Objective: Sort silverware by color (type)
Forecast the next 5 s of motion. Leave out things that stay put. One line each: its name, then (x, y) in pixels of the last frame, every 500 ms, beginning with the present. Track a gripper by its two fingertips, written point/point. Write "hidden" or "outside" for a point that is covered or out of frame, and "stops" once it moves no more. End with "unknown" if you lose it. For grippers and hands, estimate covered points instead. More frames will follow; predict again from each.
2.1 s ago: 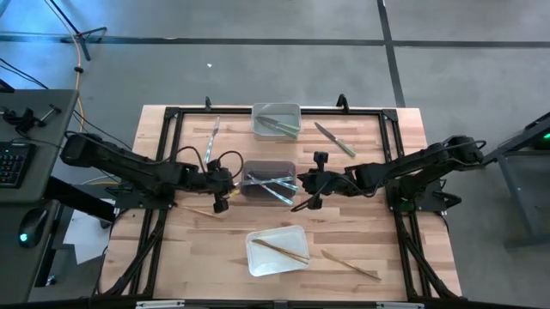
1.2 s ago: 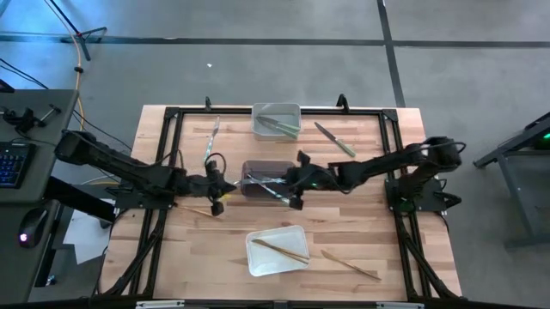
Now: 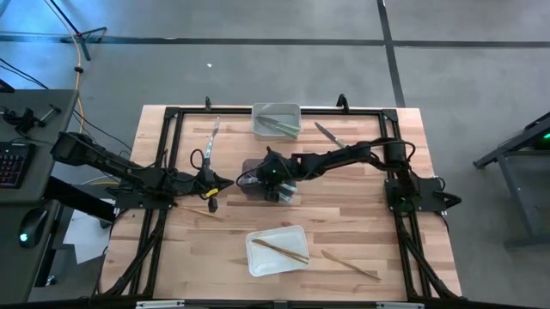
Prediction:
dark gray plastic container: (268, 178) (268, 178) (268, 179) (271, 179) (272, 179) (272, 179) (273, 179) (273, 179) (274, 179) (278, 179) (279, 179)
blue-handled knife: (265, 180) (265, 180) (265, 180) (269, 180) (271, 180) (272, 179) (274, 178) (276, 177) (279, 175) (285, 173) (287, 173)
robot's right gripper: (258, 185)/(259, 179) (259, 183)/(259, 182) (258, 183)/(258, 183) (261, 182)/(261, 182) (262, 180)/(262, 180) (266, 183)/(266, 181) (269, 184)/(271, 177) (266, 189)/(267, 181) (275, 181)/(275, 179) stops

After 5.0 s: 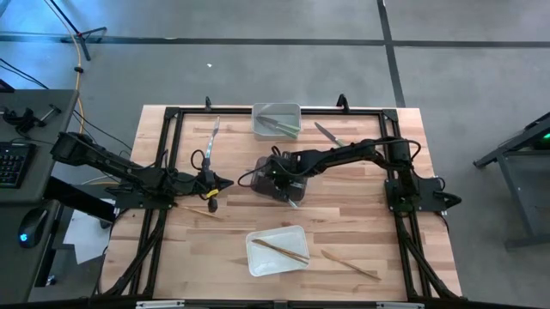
robot's right gripper: (276, 181)/(276, 181) (275, 180)/(276, 179) (279, 179)/(279, 179) (284, 180)/(284, 180) (291, 181)/(291, 181) (293, 181)/(294, 181) (289, 175)/(289, 175) (277, 170)/(277, 170) (280, 173)/(280, 173) (290, 182)/(290, 181) (290, 183)/(292, 180)

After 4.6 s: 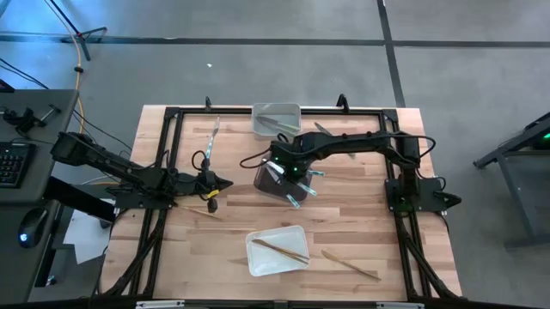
blue-handled knife: (297, 170) (295, 171) (294, 173) (292, 176) (287, 183) stops
blue-handled knife: (291, 178) (289, 181) (288, 184) (286, 186) (285, 186) (284, 186) stops
robot's right gripper: (290, 182)/(290, 181) (291, 183)/(293, 180) (328, 167)/(328, 167) (314, 181)/(314, 181) (314, 194)/(314, 194) (315, 176)/(315, 176) (305, 164)/(305, 164) (320, 171)/(320, 171) (310, 170)/(310, 170) (313, 167)/(313, 167) (308, 172)/(308, 172)

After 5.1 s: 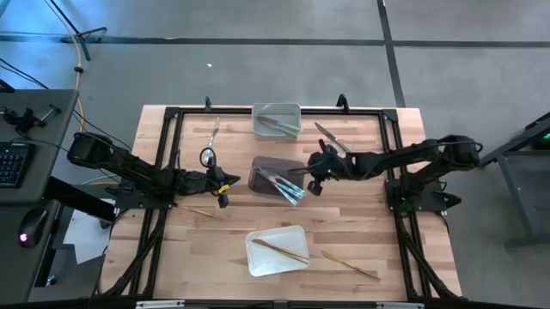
gold knife: (195, 210) (195, 210) hidden hidden hidden hidden hidden hidden hidden (215, 225) (229, 232)
robot's left gripper: (240, 179)/(240, 179) (240, 179)/(240, 179) (238, 222)/(238, 222) (247, 244)/(247, 244) (241, 229)/(241, 229) (213, 212)/(213, 217) (218, 212)/(217, 218) (217, 213)/(216, 219) (217, 217)/(217, 218) (236, 222)/(236, 222) (255, 234)/(255, 234)
robot's right gripper: (306, 169)/(306, 169) (304, 165)/(304, 165) (311, 178)/(311, 178) (313, 187)/(313, 187) stops

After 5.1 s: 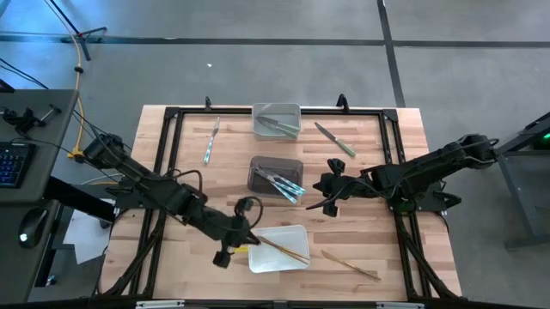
gold knife: (232, 233) (248, 238) (264, 243) (278, 245) stops
robot's left gripper: (258, 240)/(258, 240) (269, 249)/(269, 249) (279, 256)/(279, 256) (285, 246)/(285, 246) (283, 242)/(280, 248) (269, 240)/(268, 240) (250, 207)/(250, 207) (244, 184)/(244, 184) (240, 175)/(240, 175) stops
robot's right gripper: (313, 187)/(313, 187) (313, 187)/(313, 187) (313, 187)/(313, 187) (315, 187)/(315, 187) (316, 187)/(316, 187) (333, 171)/(333, 171) (335, 153)/(338, 149) (337, 148)/(341, 143) (337, 151)/(341, 147) (336, 149)/(337, 148) (326, 142)/(326, 142)

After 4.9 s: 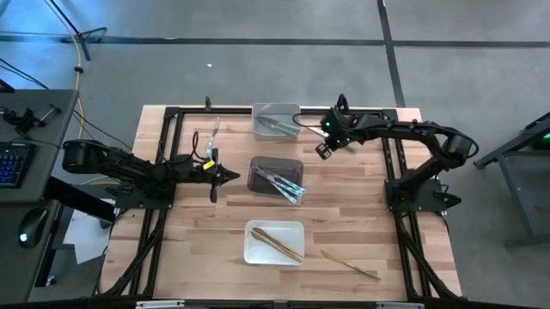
green-handled knife: (332, 139) (332, 137) (332, 136) (332, 136) (331, 136) (327, 138) (316, 131) (297, 119) (279, 117) stops
robot's right gripper: (328, 144)/(328, 144) (340, 145)/(341, 143) (348, 144)/(351, 139) (348, 146)/(351, 140) (347, 148)/(348, 147) (342, 152)/(342, 152) (332, 143)/(332, 143) (304, 124)/(304, 124) (291, 126)/(291, 126) (294, 128)/(294, 128) (293, 126)/(295, 124)

